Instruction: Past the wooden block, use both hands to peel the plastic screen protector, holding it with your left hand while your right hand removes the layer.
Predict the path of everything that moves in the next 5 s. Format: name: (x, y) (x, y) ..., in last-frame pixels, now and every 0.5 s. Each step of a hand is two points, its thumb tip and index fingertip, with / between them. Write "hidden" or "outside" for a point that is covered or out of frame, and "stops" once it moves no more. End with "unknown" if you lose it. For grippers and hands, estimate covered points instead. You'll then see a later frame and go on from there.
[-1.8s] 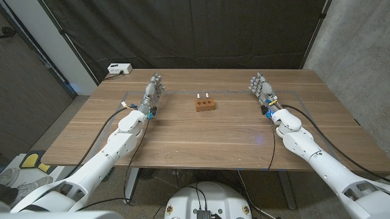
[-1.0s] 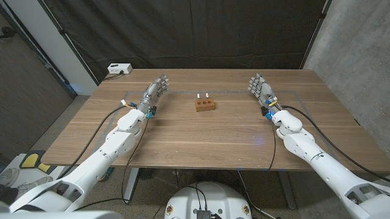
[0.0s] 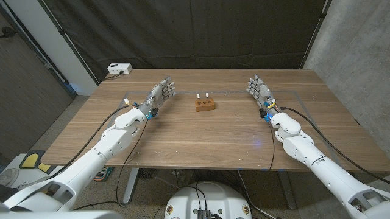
left hand: (169, 77)/(171, 79) (170, 79)/(174, 83) (171, 82)/(176, 87) (173, 84)/(180, 91) (174, 87)/(183, 96) (177, 89)/(186, 100) (180, 91)/(188, 103) (182, 92)/(189, 105) (186, 94)/(192, 108) (189, 96)/(195, 110) (192, 96)/(197, 110)
right hand: (255, 75)/(250, 79) (254, 76)/(249, 80) (252, 78)/(247, 82) (250, 80)/(245, 83) (249, 82)/(244, 84) (249, 82)/(244, 85) (250, 82)/(245, 85) (251, 82)/(245, 85) (251, 82)/(246, 85) (252, 82)/(247, 85) (255, 81)/(250, 84)

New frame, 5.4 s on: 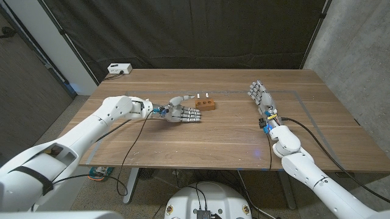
clear plastic screen protector with white tabs: (203, 101) (203, 101) (203, 101) (203, 101) (203, 101) (205, 100) (208, 94) (208, 87) (206, 84) (206, 80) (207, 77)
left hand: (194, 96)/(199, 110) (199, 98)/(203, 111) (203, 101)/(206, 111) (204, 104)/(207, 109) (204, 105)/(205, 107) (204, 105)/(206, 106) (206, 99)/(209, 99) (205, 93)/(208, 93) (202, 91)/(205, 90) (201, 87)/(204, 86) (200, 83)/(203, 82)
right hand: (258, 80)/(253, 83) (261, 80)/(257, 83) (263, 80)/(259, 83) (264, 79)/(259, 82) (263, 79)/(258, 81) (262, 77)/(257, 79) (261, 76)/(257, 78) (259, 74)/(254, 76) (254, 72)/(251, 74) (249, 72)/(247, 71) (245, 71)/(243, 68)

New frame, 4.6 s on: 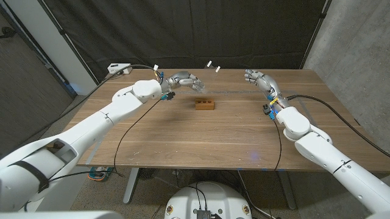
clear plastic screen protector with white tabs: (207, 79) (207, 76) (209, 75) (211, 73) (212, 73) (213, 72) (213, 72) (214, 71) (214, 72) (216, 72) (218, 71)
left hand: (200, 86)/(204, 85) (200, 82)/(202, 82) (201, 79)/(203, 80) (202, 77)/(205, 78) (203, 77)/(205, 77) (204, 77)/(206, 77) (205, 76)/(207, 76) (206, 76)/(208, 76) stops
right hand: (248, 72)/(246, 71) (244, 71)/(242, 68) (241, 70)/(239, 66) (239, 69)/(237, 66) (238, 70)/(235, 67) (237, 70)/(234, 67) (234, 70)/(232, 67) (232, 70)/(231, 67) (229, 70)/(229, 65) stops

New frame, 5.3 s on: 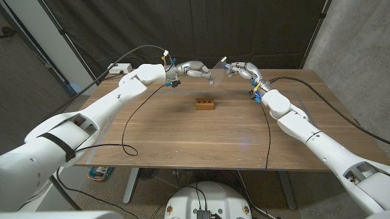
robot's left hand: (213, 81) (213, 81) (214, 80) (214, 79) (215, 78) (216, 77) (217, 76) stops

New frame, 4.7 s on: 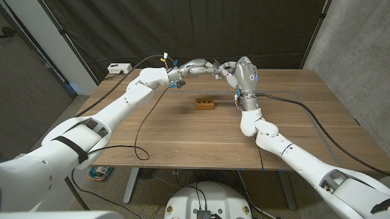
clear plastic screen protector with white tabs: (219, 70) (221, 68) (223, 67) (225, 67) stops
left hand: (215, 71)/(218, 70) (215, 71)/(217, 71) (215, 72)/(217, 71) (214, 73)/(216, 72) (215, 74)/(218, 72) (217, 73)/(221, 70) (217, 70)/(221, 66) (218, 67)/(222, 64) (220, 65)/(224, 61) (222, 65)/(226, 61) (223, 65)/(227, 62)
right hand: (221, 68)/(221, 66) (227, 61)/(227, 60) (230, 61)/(231, 59) (234, 61)/(235, 59) (237, 60)/(238, 58) (237, 60)/(238, 58) (236, 60)/(237, 59) (235, 61)/(236, 59) (234, 61)/(235, 59) stops

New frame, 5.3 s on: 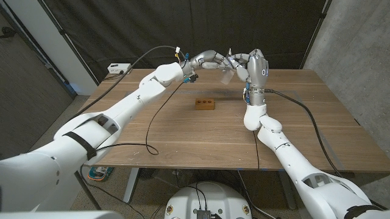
right hand: (229, 58)/(231, 57) (226, 61)/(228, 59) (224, 62)/(227, 60) (231, 60)/(233, 57) (240, 56)/(242, 54) (244, 54)/(245, 53) (248, 52)/(249, 52) (249, 52)/(250, 52) (245, 55)/(246, 53) (241, 57)/(243, 55) (239, 58)/(241, 57)

